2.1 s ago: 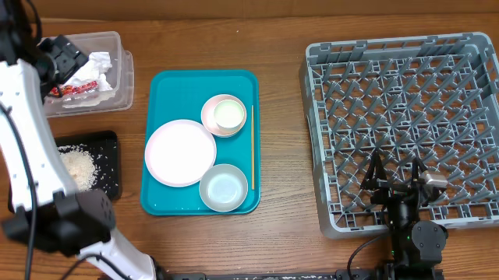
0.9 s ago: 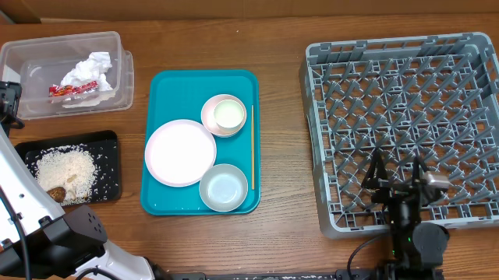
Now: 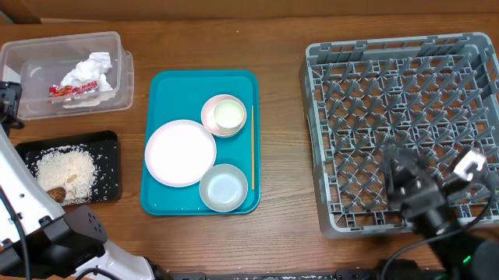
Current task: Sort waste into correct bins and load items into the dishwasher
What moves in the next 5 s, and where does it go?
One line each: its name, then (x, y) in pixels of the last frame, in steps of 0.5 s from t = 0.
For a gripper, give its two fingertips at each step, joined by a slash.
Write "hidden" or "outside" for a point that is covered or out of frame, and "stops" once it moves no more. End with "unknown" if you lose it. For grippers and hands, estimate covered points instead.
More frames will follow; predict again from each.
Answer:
grey bowl: (223, 187) (223, 187) (223, 187) (223, 187) (224, 188) (248, 159) (297, 110) (334, 99) (371, 87) (396, 87) (404, 103)
robot's right gripper: (384, 147)/(389, 137) (248, 108)/(288, 105) (186, 185)/(225, 176) (194, 199)/(214, 193) (197, 203)/(201, 202) (215, 191)/(215, 191) (321, 61)/(321, 61) (393, 50)/(393, 50) (388, 63)/(388, 63) (411, 73)/(412, 76) (464, 81)/(469, 90)

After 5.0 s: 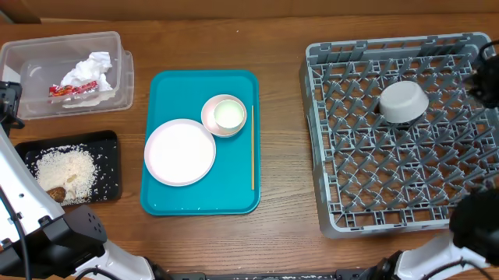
robot's right gripper: (464, 81)/(469, 90) (416, 87)/(416, 87) (421, 103)/(421, 103) (409, 92)/(409, 92) (417, 108)/(417, 108) (395, 77)/(398, 79) (221, 96)/(255, 92) (193, 158)/(220, 155) (203, 164)/(218, 165) (211, 169)/(217, 169) (215, 166)/(215, 166)

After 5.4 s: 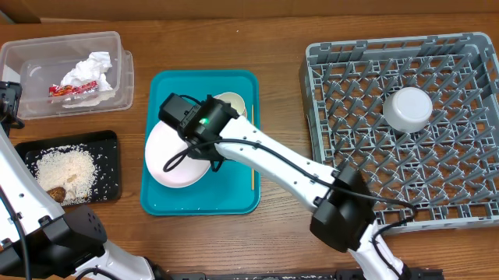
large pink plate: (179, 152) (292, 66) (370, 52) (365, 67) (358, 70) (354, 74) stops
robot's right gripper: (216, 151)/(217, 151) (346, 73)/(346, 73) (400, 74)/(401, 74) (394, 81)/(397, 83) (380, 81)/(389, 85) (314, 75)/(337, 82) (240, 156)/(260, 154) (236, 169)/(255, 168) (235, 164)/(253, 162) (239, 166)/(256, 162) (232, 152)/(251, 149)

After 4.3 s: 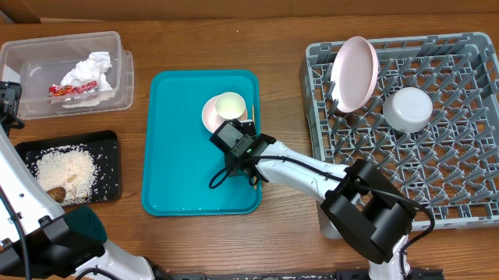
white cup: (231, 107) (232, 107) (232, 108) (231, 108) (230, 109) (222, 108) (220, 108) (220, 108) (220, 108) hidden hidden
wooden chopstick: (254, 148) (249, 149) (249, 149) (249, 149) (249, 149) (274, 114) hidden hidden hidden hidden hidden
robot's right gripper: (235, 164)/(252, 161) (232, 155)/(251, 152) (237, 156)/(255, 153) (244, 158)/(251, 157) (248, 158)/(250, 158) (261, 132)/(262, 132) (339, 87)/(340, 87) (330, 107)/(340, 107) (296, 95)/(321, 96) (191, 103)/(218, 94) (200, 122)/(224, 111)

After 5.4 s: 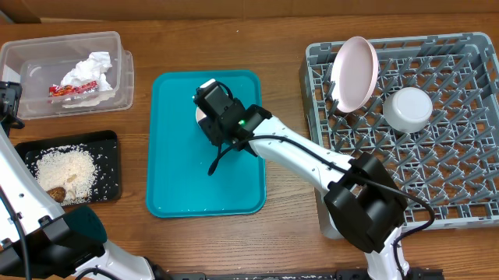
white cup: hidden (226, 109) (224, 109) hidden hidden hidden hidden hidden (399, 133) (396, 135) (393, 140)
robot's right gripper: (210, 126)/(229, 113) (211, 132)/(222, 124) (215, 117)/(215, 117) (203, 103)/(222, 90) (210, 129)/(221, 121) (219, 118)/(219, 118) (356, 46)/(356, 46) (444, 90)/(445, 90) (416, 123)/(416, 124) (402, 135)/(402, 135) (402, 135)/(402, 135)

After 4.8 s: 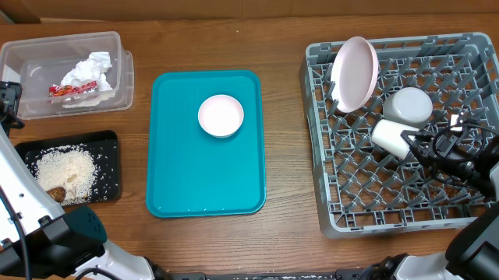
white cup: (394, 138) (391, 142) (399, 144) (403, 148) (405, 152) (407, 155) (407, 155) (408, 156) (410, 158) stops
robot's right gripper: (403, 134)/(403, 134) (404, 135)/(403, 136) (413, 133)/(413, 134) (437, 152)/(439, 157) (418, 123)/(418, 123) (403, 145)/(403, 145) (405, 143)/(405, 143) (404, 137)/(404, 137) (428, 144)/(428, 144) (421, 139)/(421, 139) (414, 149)/(414, 149)

